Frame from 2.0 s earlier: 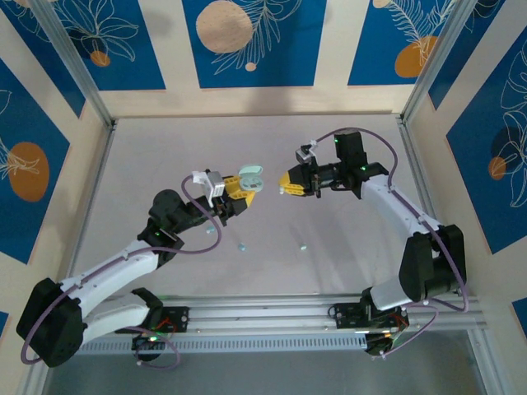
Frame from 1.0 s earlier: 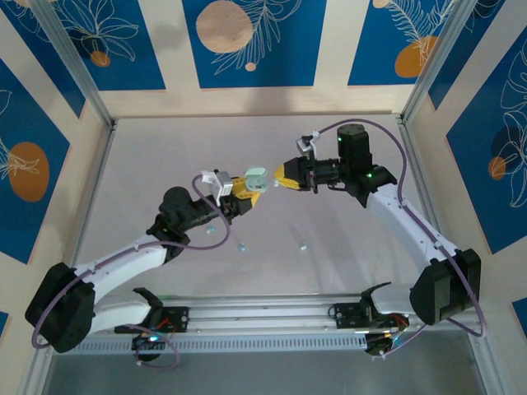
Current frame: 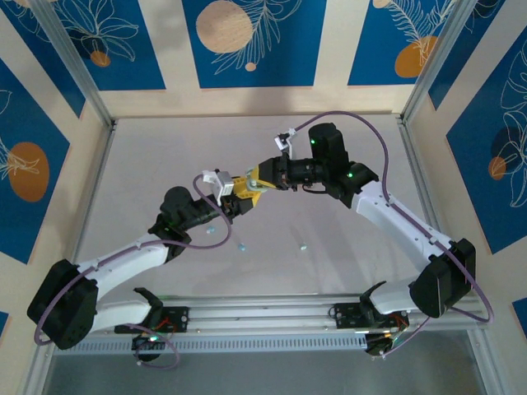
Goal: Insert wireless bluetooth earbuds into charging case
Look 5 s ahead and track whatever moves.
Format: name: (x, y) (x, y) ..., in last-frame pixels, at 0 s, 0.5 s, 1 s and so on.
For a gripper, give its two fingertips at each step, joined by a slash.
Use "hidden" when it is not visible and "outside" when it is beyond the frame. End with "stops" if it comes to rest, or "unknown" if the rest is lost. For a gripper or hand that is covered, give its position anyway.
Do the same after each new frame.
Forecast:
robot's right gripper: (255, 168)/(258, 170) (253, 169)/(256, 171) (253, 169)/(257, 171) (254, 169)/(260, 171) (256, 169)/(261, 171) (265, 166)/(272, 167) (323, 184)/(332, 190) (304, 230)/(317, 236) (304, 236)/(316, 241) (296, 239)/(308, 244) (291, 236)/(303, 240)

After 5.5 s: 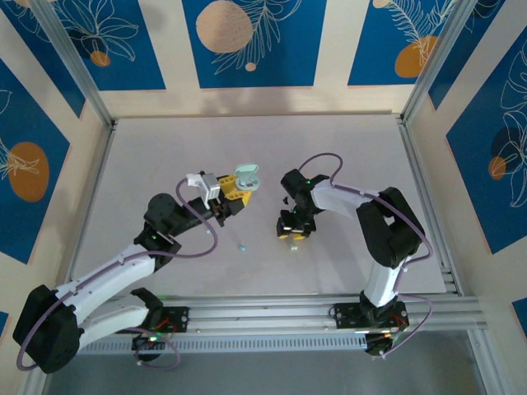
mint green charging case: (247, 179) (247, 179) (247, 179) (247, 179) (247, 179) (247, 179) (249, 180) (253, 184) (256, 188) stops
mint green earbud: (243, 182) (243, 182) (243, 182) (243, 182) (243, 182) (243, 182) (245, 183) (248, 187) (251, 191) stops
mint green earbud: (294, 248) (294, 248) (293, 249) (294, 249) (294, 249) (291, 240) (287, 216) (287, 193) (277, 188) (268, 191) (267, 189)
robot's left gripper: (243, 180)/(249, 188) (243, 180)/(249, 188) (243, 180)/(249, 188) (243, 180)/(249, 188) (243, 180)/(249, 188) (244, 180)/(249, 188) (245, 181)/(250, 188) (250, 186)/(255, 193) (253, 189)/(258, 197) stops
robot's right gripper: (289, 232)/(300, 232) (289, 236)/(300, 236) (290, 240)/(300, 240) (294, 240)/(302, 240) (295, 240)/(302, 240) (294, 237)/(299, 237) (290, 201)/(294, 203) (290, 176)/(293, 179) (276, 173)/(279, 176) (269, 176)/(271, 178) (268, 175)/(271, 177)

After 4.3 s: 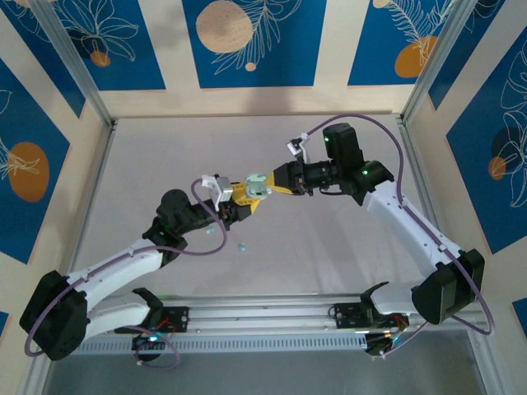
robot's right gripper: (270, 176)/(273, 178) (268, 174)/(270, 176) (268, 176)/(271, 178) (266, 174)/(269, 177) (268, 176)/(272, 179) (269, 177)/(274, 180) (270, 176)/(275, 179) (271, 176)/(274, 178) (269, 174)/(273, 176) (268, 172)/(274, 176) (274, 169)/(284, 174)

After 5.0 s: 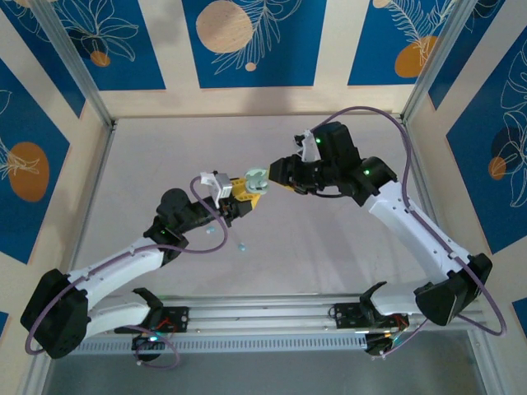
robot's right gripper: (274, 169)/(284, 174) (269, 168)/(278, 173) (267, 168)/(273, 171) (267, 168)/(272, 170) (267, 171)/(271, 171) (266, 170)/(271, 171) (265, 169)/(275, 170) (275, 159)/(287, 161) (264, 153)/(276, 157) (263, 173)/(272, 179) (258, 176)/(263, 183)

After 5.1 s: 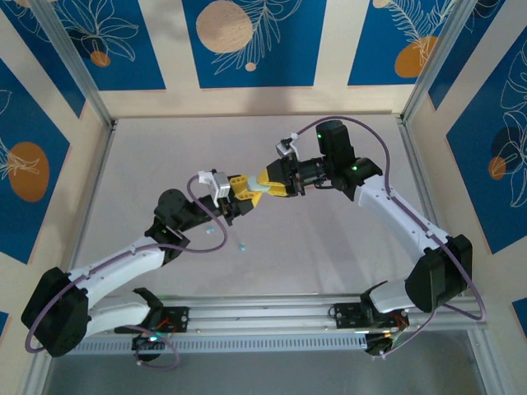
mint green charging case: (259, 184) (273, 182) (287, 179) (283, 184) (279, 189) (277, 191) (277, 191) (277, 192) (277, 192) (277, 192) hidden
blue charging case: hidden hidden (231, 203) (231, 203) (231, 203) (231, 203) (231, 203) (231, 203) (231, 203) (232, 206) (249, 183)
robot's left gripper: (255, 181)/(260, 189) (253, 180)/(262, 194) (240, 176)/(254, 191) (218, 177)/(240, 187) (211, 178)/(233, 186) (211, 179)/(233, 186) (181, 183)/(205, 184) (170, 187)/(194, 187) (167, 189)/(192, 189) (166, 189)/(190, 189) (200, 180)/(216, 182)
robot's right gripper: (259, 176)/(263, 182) (266, 175)/(269, 179) (294, 173)/(297, 177) (284, 177)/(289, 181) (280, 182)/(288, 187) (285, 176)/(297, 180) (240, 192)/(256, 181) (240, 206)/(243, 186) (238, 209)/(238, 191) (239, 208)/(240, 198) (251, 184)/(256, 173)

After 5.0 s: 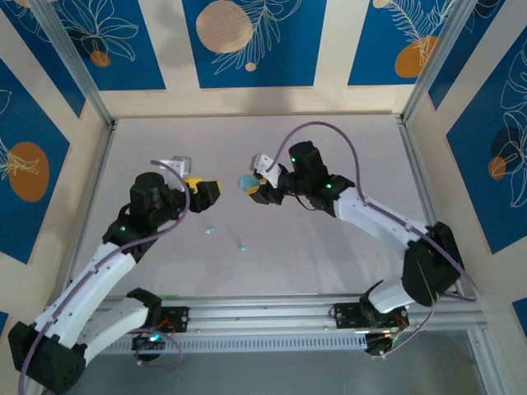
blue charging case: (249, 183) (254, 182) (256, 181) (259, 180) (266, 179) (266, 179) (263, 184) (261, 188) (260, 192) (259, 197) (258, 197)
robot's left gripper: (201, 179)/(217, 181) (243, 170)/(255, 175) (252, 175)/(261, 178) (256, 177)/(260, 178) (263, 174)/(266, 175) (264, 173)/(267, 174) (257, 172)/(265, 179) (247, 183)/(255, 203) (254, 190)/(258, 206) stops
robot's right gripper: (252, 184)/(257, 173) (259, 182)/(265, 171) (259, 179)/(266, 168) (262, 186)/(272, 169) (270, 182)/(279, 165) (269, 177)/(277, 162) (269, 182)/(274, 170) (263, 197)/(264, 185) stops

